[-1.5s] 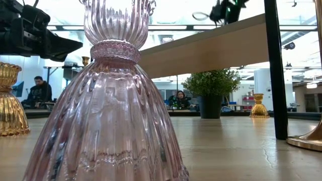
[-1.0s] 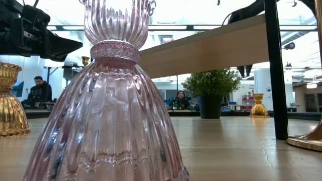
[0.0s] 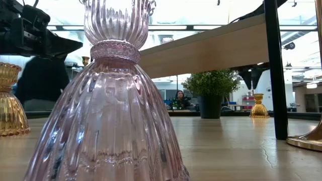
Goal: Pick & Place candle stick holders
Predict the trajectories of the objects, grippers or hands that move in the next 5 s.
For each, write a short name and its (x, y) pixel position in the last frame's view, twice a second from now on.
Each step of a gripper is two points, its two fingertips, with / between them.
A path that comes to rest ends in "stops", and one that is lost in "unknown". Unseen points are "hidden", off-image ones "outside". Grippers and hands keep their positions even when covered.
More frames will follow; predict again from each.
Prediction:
amber glass candle holder: (259, 106) (259, 106) (259, 106) (257, 96) (254, 84) (241, 42) (222, 7) (207, 2) (196, 6) (199, 21) (196, 36)
robot's right gripper: (249, 90)/(253, 89) (250, 92)/(253, 92) (252, 97)/(255, 97) (253, 100)/(254, 100) (253, 83)/(254, 83) (245, 41)/(246, 41) outside outside outside (204, 12)/(204, 12) (200, 28)/(199, 28)

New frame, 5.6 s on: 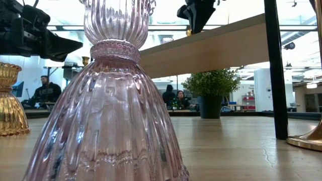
robot's left gripper: (80, 51)/(80, 50) (80, 51)/(80, 50) (80, 51)/(80, 50) (80, 51)/(80, 50) (80, 51)/(80, 50) (80, 51)/(80, 50) (80, 51)/(80, 50) (80, 51)/(80, 50) (80, 48)/(80, 48) (76, 12)/(75, 11) outside
robot's right gripper: (195, 39)/(195, 39) (193, 40)/(193, 40) (193, 40)/(192, 40) (192, 38)/(190, 40) (192, 27)/(189, 30) outside outside outside outside outside outside

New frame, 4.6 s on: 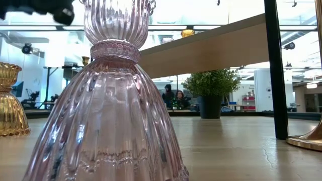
pink glass candle holder: (110, 97) (110, 97) (110, 97) (110, 97) (110, 97) (110, 97) (110, 97) (110, 97) (105, 96) (139, 95) (153, 94)
robot's left gripper: (79, 6)/(78, 6) outside outside outside outside outside outside outside (112, 19)/(71, 27) (109, 98)/(98, 102) (132, 82)/(98, 92)

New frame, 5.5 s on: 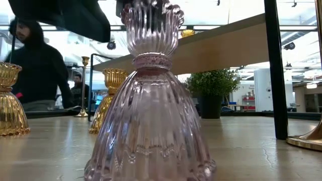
pink glass candle holder: (151, 96) (137, 99) (124, 99) (135, 88) (147, 47) (164, 2) hidden hidden hidden hidden hidden
robot's left gripper: (139, 89)/(92, 102) (123, 113)/(85, 124) (111, 117)/(92, 124) (113, 110)/(105, 112) outside outside outside outside outside outside outside

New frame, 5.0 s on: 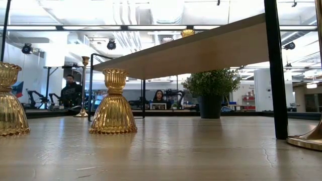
pink glass candle holder: hidden hidden hidden hidden (209, 0) (218, 13) (218, 30) (216, 42) (213, 43) stops
robot's right gripper: outside outside outside outside outside (208, 2)/(207, 7) (212, 23)/(211, 27) (208, 35)/(207, 39) (206, 36)/(206, 40) (206, 38)/(206, 42) (206, 38)/(206, 45)

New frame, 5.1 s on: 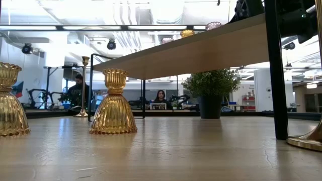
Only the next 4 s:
robot's right gripper: (206, 37)/(206, 44) (206, 36)/(206, 44) (207, 29)/(206, 41) (215, 4)/(211, 19) outside outside outside outside outside

